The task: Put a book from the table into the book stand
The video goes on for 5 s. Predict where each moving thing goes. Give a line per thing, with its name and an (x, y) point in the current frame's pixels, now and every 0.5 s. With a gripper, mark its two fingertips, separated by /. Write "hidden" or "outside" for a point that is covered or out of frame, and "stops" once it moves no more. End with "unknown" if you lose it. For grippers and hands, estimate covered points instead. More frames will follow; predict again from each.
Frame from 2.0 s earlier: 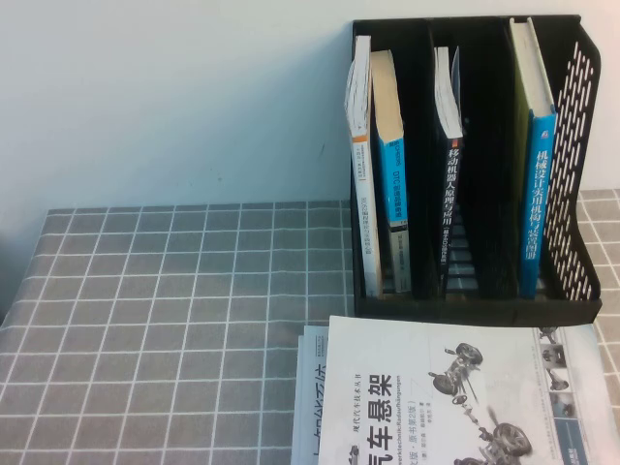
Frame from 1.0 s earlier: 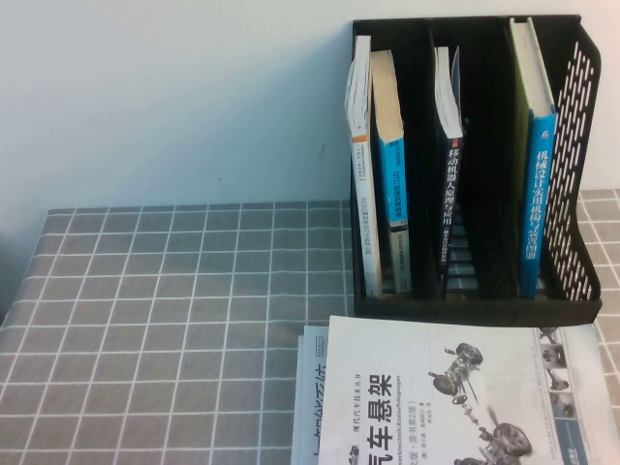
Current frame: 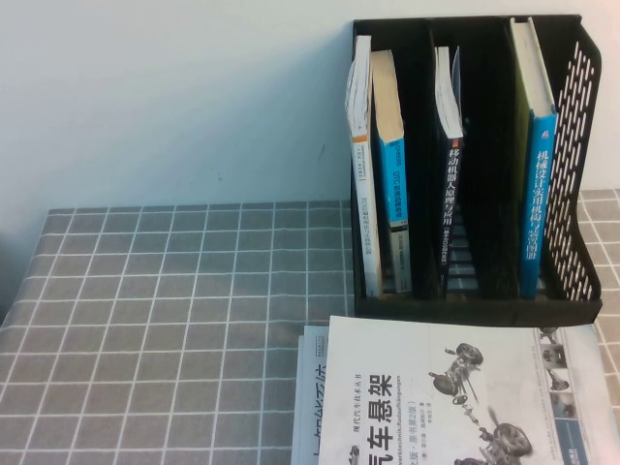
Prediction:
white car suspension book: (461, 417) (461, 417) (461, 417) (395, 404) (393, 404) (385, 403) (349, 393) (343, 328) (463, 114) (403, 60) (416, 89)
robot's left gripper: outside (86, 360)/(86, 360) (191, 353)/(191, 353) (209, 367)/(234, 335) (244, 386)/(271, 353) (280, 386)/(298, 351) (288, 381)/(292, 373) (262, 293)/(267, 288) outside outside outside
robot's right gripper: outside outside outside (539, 405)/(539, 405) (537, 404)/(537, 404) (526, 403)/(526, 403) (500, 389)/(500, 389) (582, 287)/(582, 287) outside outside outside

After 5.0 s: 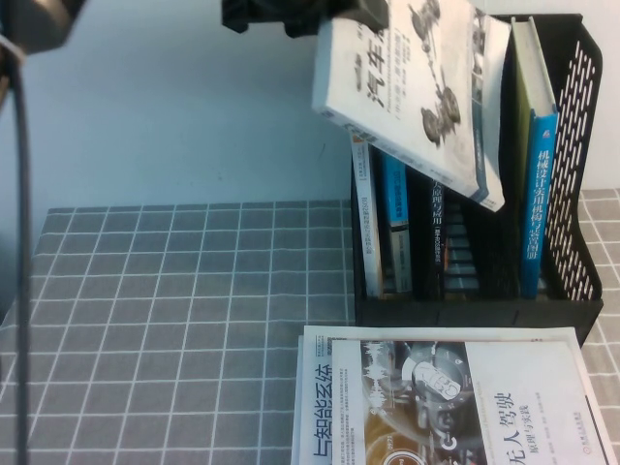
white car suspension book: (416, 89) (425, 103) (433, 117) (441, 130) (446, 140) (450, 151) (454, 158) (457, 160) stops
robot's left gripper: outside (424, 17)/(440, 13) outside (455, 41)/(470, 36) (476, 44)/(537, 29) outside outside outside (221, 137)/(222, 137) (131, 203)/(131, 204) (121, 203)/(121, 203)
robot's right gripper: outside outside outside outside outside (501, 313)/(501, 313) (414, 220)/(414, 220) (382, 199)/(382, 199) (554, 332)/(554, 332) outside outside

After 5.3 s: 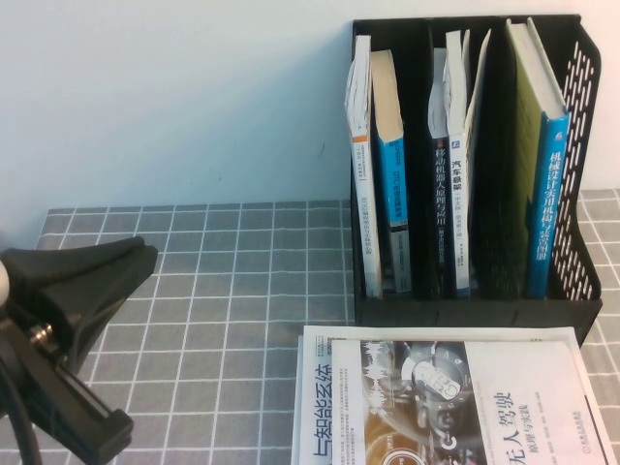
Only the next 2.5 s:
robot's left gripper: (121, 203)/(121, 203) (79, 220)/(79, 220) outside outside stops

